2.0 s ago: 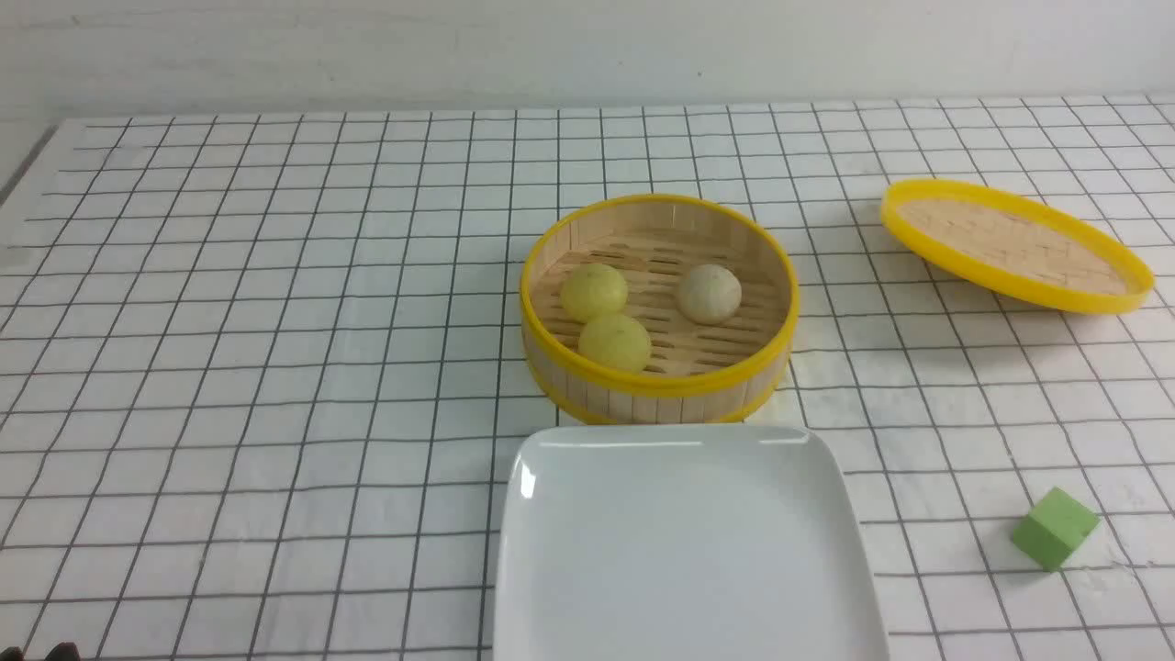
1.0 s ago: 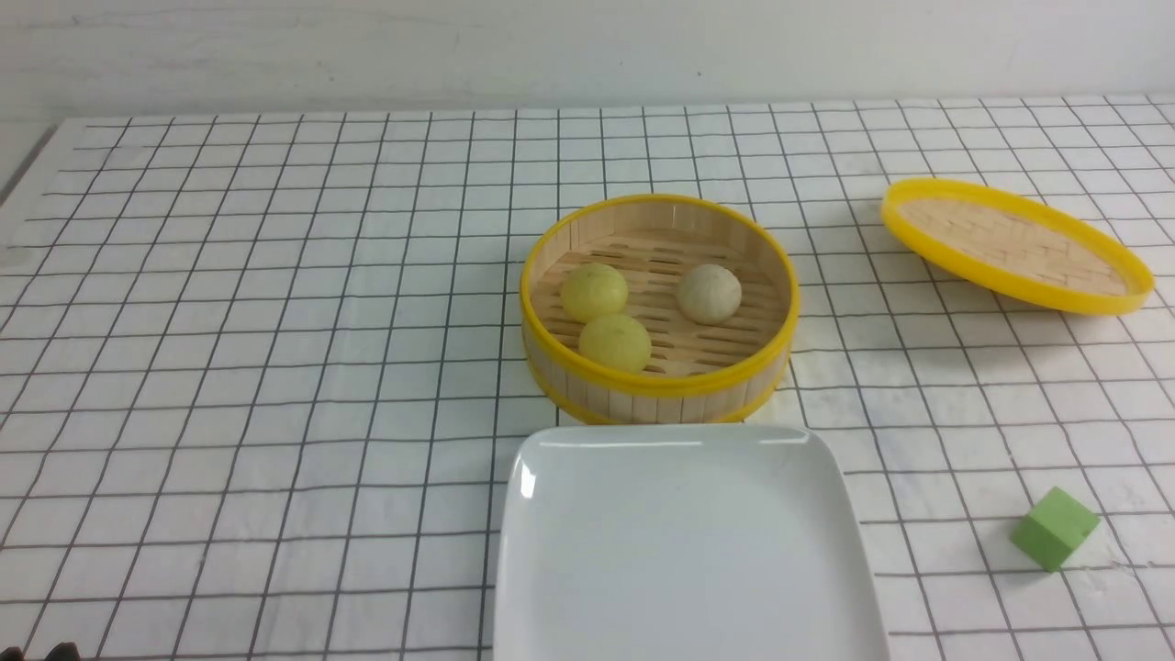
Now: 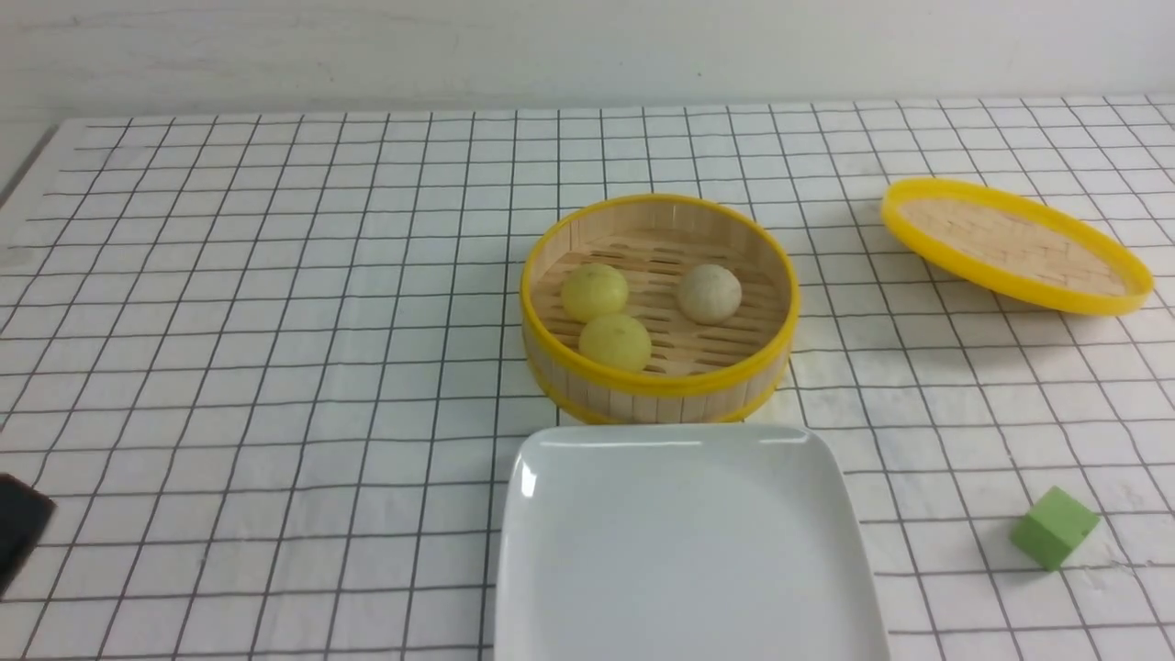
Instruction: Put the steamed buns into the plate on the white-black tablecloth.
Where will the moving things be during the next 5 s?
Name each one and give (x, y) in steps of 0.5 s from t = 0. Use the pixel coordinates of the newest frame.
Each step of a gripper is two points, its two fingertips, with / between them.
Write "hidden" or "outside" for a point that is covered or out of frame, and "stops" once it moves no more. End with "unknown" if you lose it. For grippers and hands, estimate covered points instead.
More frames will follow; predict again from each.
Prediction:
white steamed bun: (709, 294) (709, 294) (709, 294) (715, 294) (745, 411) (751, 558) stops
yellow steamed bun: (615, 343) (615, 343) (615, 343) (615, 343) (615, 343) (615, 343) (615, 343) (615, 342) (615, 340) (604, 242) (618, 470)
robot's left gripper: (28, 503)/(31, 497) (218, 624)/(221, 623) (199, 617)/(235, 603) (194, 623)/(240, 605) (194, 623)/(240, 605) (205, 581)/(246, 564) (413, 418)/(413, 417) (594, 315)/(651, 303) (590, 322)/(639, 318) (604, 226)/(606, 225) (624, 479)/(629, 480)
robot's right gripper: outside (981, 422)/(999, 421) (739, 293)/(785, 275) (703, 293)/(715, 287) (752, 392)/(757, 389) (754, 524)/(791, 496) (1151, 545)/(1151, 545) (1144, 555)/(1144, 555) stops

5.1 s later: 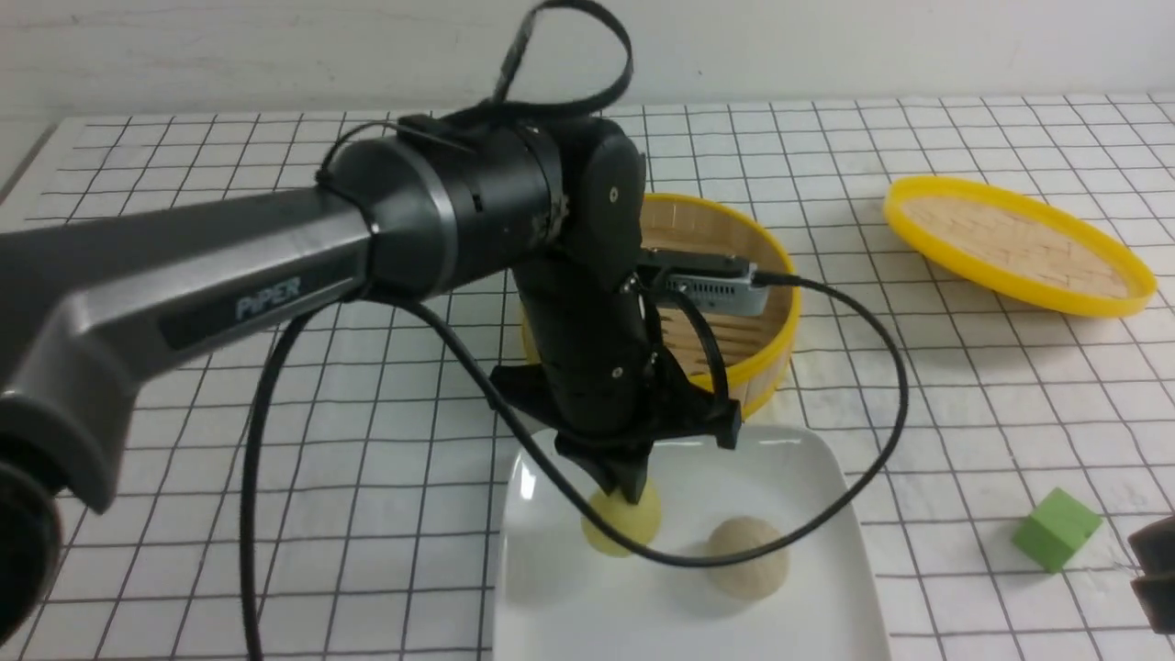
yellow steamed bun: (621, 516) (597, 507) (610, 510) (610, 510) (610, 510) hidden hidden hidden (610, 510) stops
yellow steamed bun: hidden hidden (593, 296) (618, 229) (647, 215) (625, 444) (608, 628) stops
yellow-rimmed bamboo steamer lid: (1019, 246) (1019, 246) (1019, 246) (1019, 246) (1019, 246) (1019, 246) (1019, 246) (1017, 245) (1015, 244) (1004, 242) (995, 252)
robot's left gripper: (625, 488)/(633, 489) (598, 409)/(665, 422) (570, 259)/(619, 257) (597, 284)/(602, 285) (636, 177)/(640, 178) (593, 613)/(612, 619) (587, 543)/(659, 565) (587, 498)/(620, 510) (602, 503)/(602, 503) (598, 500)/(599, 500) (585, 418)/(587, 419)
robot's right gripper: (1139, 555)/(1145, 552) (1139, 555)/(1146, 552) (1138, 556)/(1147, 552) (1135, 553)/(1145, 548) (1135, 555)/(1148, 550) (1141, 561)/(1157, 555) outside outside outside outside outside

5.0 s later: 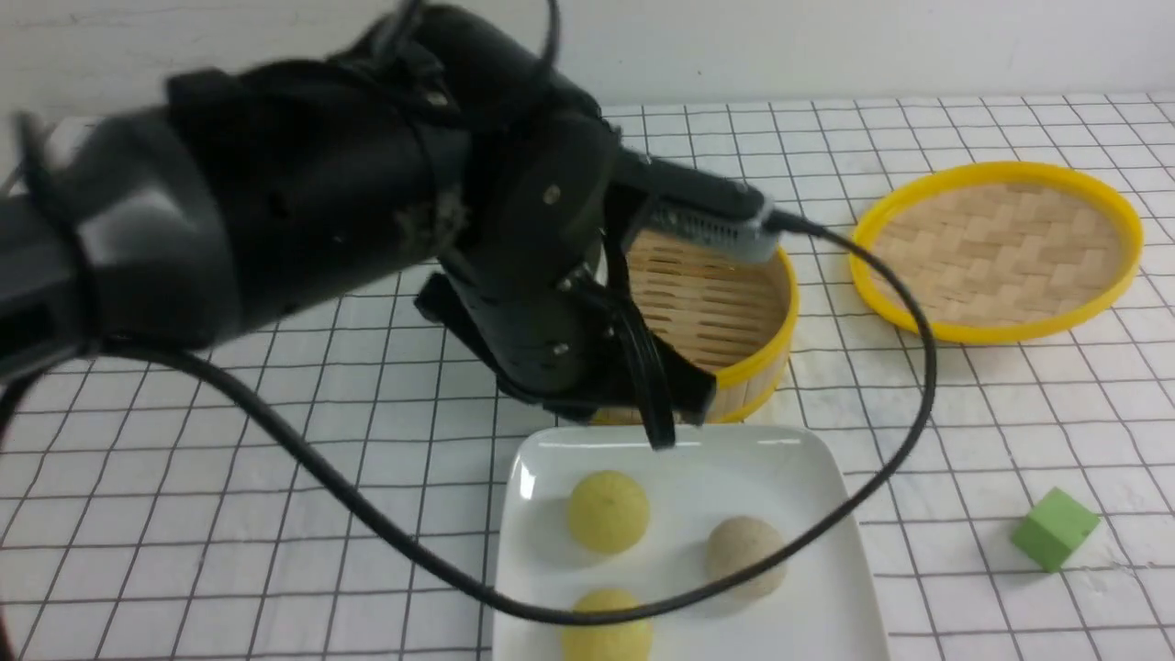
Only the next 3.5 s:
yellow-rimmed bamboo steamer lid: (995, 252) (996, 249) (997, 247) (1006, 249) (1018, 253) (1024, 254) (1019, 249) (1012, 244)
robot's left gripper: (585, 418)/(587, 419) (258, 251)/(261, 252) (203, 540)/(206, 540) (214, 597)/(219, 597) (104, 632)/(111, 630) outside stops

